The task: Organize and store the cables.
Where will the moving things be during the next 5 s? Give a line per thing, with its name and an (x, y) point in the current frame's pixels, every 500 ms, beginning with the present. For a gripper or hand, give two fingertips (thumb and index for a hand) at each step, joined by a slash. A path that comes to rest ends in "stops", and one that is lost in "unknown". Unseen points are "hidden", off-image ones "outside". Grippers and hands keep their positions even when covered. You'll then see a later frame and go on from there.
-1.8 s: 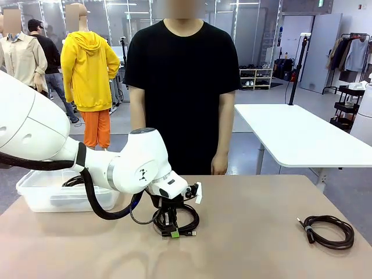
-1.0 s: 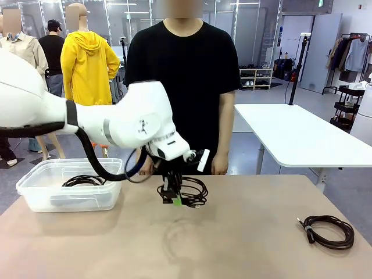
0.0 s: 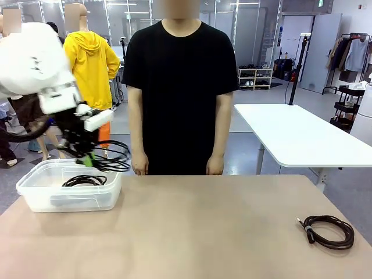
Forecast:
coiled black cable: (106, 156) (74, 151) (77, 160) (78, 173) (79, 181) stops
hand on the left: (147, 173)/(144, 177) (145, 173)/(142, 177) (146, 173)/(143, 177) (148, 174)/(145, 177) (151, 174)/(148, 177) (155, 174)/(152, 177) (157, 174)/(153, 177) (155, 174)/(152, 177) (153, 174)/(150, 177) (150, 174)/(147, 177) (147, 174)/(144, 177)
hand on the right: (208, 173)/(211, 177) (205, 173)/(209, 177) (206, 173)/(210, 177) (209, 174)/(212, 177) (212, 174)/(216, 177) (216, 174)/(220, 177) (218, 174)/(221, 177) (216, 174)/(220, 177) (214, 174)/(218, 177) (211, 174)/(215, 177) (208, 174)/(212, 177)
robot's left gripper: (92, 166)/(95, 164) (60, 162)/(63, 160) (65, 171)/(67, 169) (65, 184)/(73, 175) (66, 181)/(76, 171) (62, 181)/(75, 168) (63, 181)/(76, 168) (62, 181)/(75, 168) (43, 166)/(54, 154) outside/(6, 176) outside

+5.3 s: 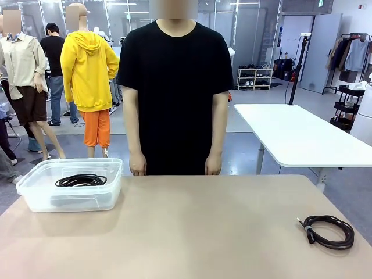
coiled black cable with grey tie: (328, 232) (328, 232) (328, 232) (328, 232) (328, 232) (328, 232) (328, 232) (326, 231) (320, 215) (313, 190) (282, 192)
hand on the left: (145, 174)/(142, 177) (144, 174)/(141, 177) (145, 174)/(142, 177) (148, 174)/(144, 177) (150, 174)/(147, 177) stops
robot's right gripper: outside outside (355, 172)/(363, 186) (335, 186)/(324, 190) (330, 212)/(309, 215) (328, 226)/(306, 229) (323, 226)/(301, 230) (304, 232)/(304, 232) (306, 228)/(301, 229) (300, 198)/(297, 199) (265, 184)/(261, 185)

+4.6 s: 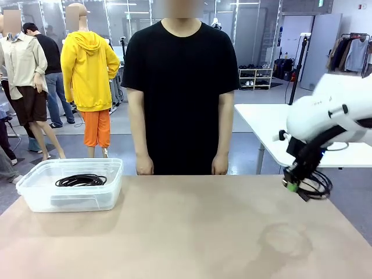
coiled black cable with grey tie: (311, 185) (275, 193) (238, 201) (209, 207) (208, 206) (208, 206) (212, 211) (211, 219) (207, 223) stops
robot's left gripper: outside outside outside outside outside outside outside outside outside outside (2, 203)/(10, 182)
robot's right gripper: (295, 189)/(291, 191) (258, 183)/(255, 184) (215, 196)/(211, 197) (195, 210)/(191, 212) (195, 210)/(191, 212) (195, 210)/(191, 212) (199, 216)/(196, 218) (198, 224)/(194, 227) (202, 217)/(185, 230) (211, 208)/(194, 221) (250, 201)/(235, 212)

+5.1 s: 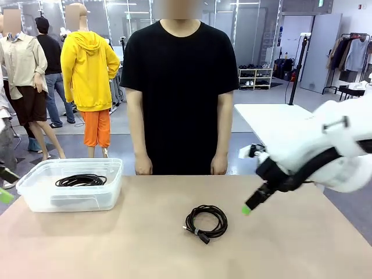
robot's left gripper: (12, 201)/(19, 182) (62, 206)/(66, 187) (123, 216)/(120, 194) (161, 209)/(154, 190) (189, 198)/(178, 181) (193, 197)/(182, 179) (194, 197)/(182, 181) (206, 204)/(188, 192) (206, 203)/(184, 194) (211, 206)/(182, 206) (213, 199)/(190, 210)
robot's right gripper: (260, 202)/(245, 213) (301, 188)/(289, 199) (342, 188)/(334, 202) outside outside stops

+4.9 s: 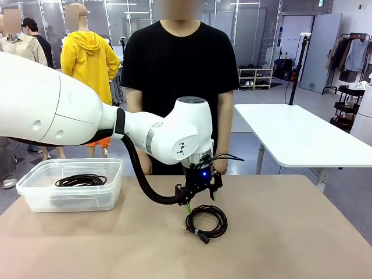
coiled black cable with grey tie: (206, 223) (206, 223) (206, 223) (206, 223) (206, 223) (206, 216) (204, 203) (203, 190) (203, 185) (201, 183) (148, 152)
robot's left gripper: (215, 199)/(191, 209) (213, 201)/(189, 212) (212, 210)/(190, 222) (211, 220)/(190, 232) (205, 228)/(193, 236) (202, 232)/(195, 237) (200, 230)/(197, 232) (188, 190)/(184, 192) (188, 186)/(183, 187) (186, 182)/(181, 183) (139, 152)/(134, 153)

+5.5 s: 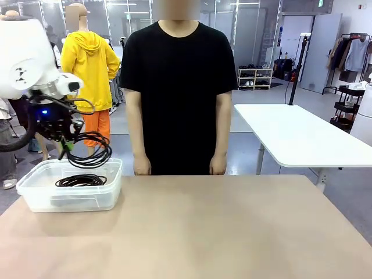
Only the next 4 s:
coiled black cable with grey tie: (87, 150) (80, 156) (76, 163) (77, 170) (77, 175) (76, 178) stops
robot's left gripper: (72, 149)/(67, 149) (63, 158)/(59, 157) (61, 161)/(56, 160) (65, 169)/(61, 169) (74, 173)/(52, 173) stops

